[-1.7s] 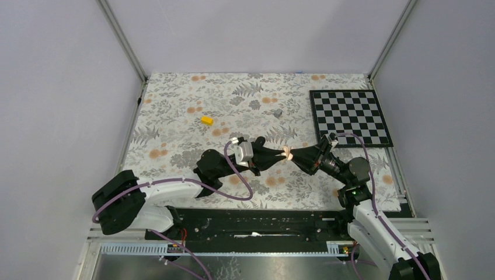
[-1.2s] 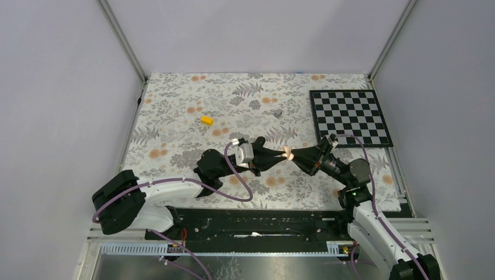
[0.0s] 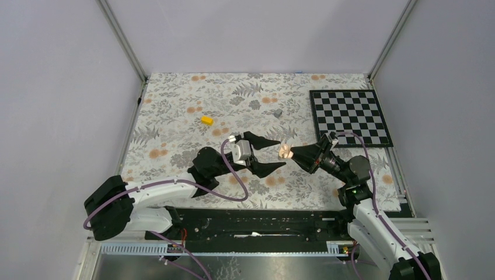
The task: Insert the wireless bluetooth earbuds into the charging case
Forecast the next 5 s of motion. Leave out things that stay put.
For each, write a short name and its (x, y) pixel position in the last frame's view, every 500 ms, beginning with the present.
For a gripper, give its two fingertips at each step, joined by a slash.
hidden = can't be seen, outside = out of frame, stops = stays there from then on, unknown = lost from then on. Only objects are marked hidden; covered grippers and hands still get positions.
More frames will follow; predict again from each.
robot's left gripper: (281, 143)/(286, 162) (280, 133)/(290, 154) (272, 127)/(289, 141) (272, 148)/(288, 160) (278, 151)/(290, 162) (277, 153)/(285, 161) (274, 151)/(282, 159) (269, 148)/(279, 155) (269, 145)/(280, 153) (271, 142)/(282, 150) (264, 135)/(278, 143)

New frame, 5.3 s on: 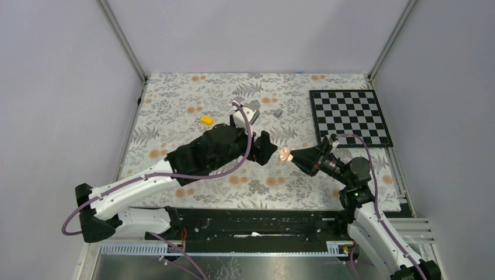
pink earbud charging case: (285, 155) (286, 155) (286, 155) (286, 155) (286, 155) (287, 156) (287, 157) (286, 158) (281, 161) (266, 159) (268, 170)
robot's left gripper: (257, 135)/(277, 146) (270, 150)/(282, 158) (274, 153)/(282, 158) (278, 156)/(283, 160) (281, 157)/(284, 160) (282, 157)/(283, 158) (281, 153)/(285, 156) (278, 149)/(285, 154) (243, 128)/(259, 134) (222, 138)/(240, 140) (219, 139)/(238, 141)
robot's right gripper: (290, 152)/(288, 155) (290, 152)/(288, 156) (291, 153)/(289, 156) (290, 153)/(289, 156) (290, 153)/(289, 157) (290, 154)/(289, 157) (291, 154)/(289, 158) (291, 154)/(289, 158) (285, 159)/(285, 162) (266, 154)/(267, 157) (270, 167)/(272, 171)

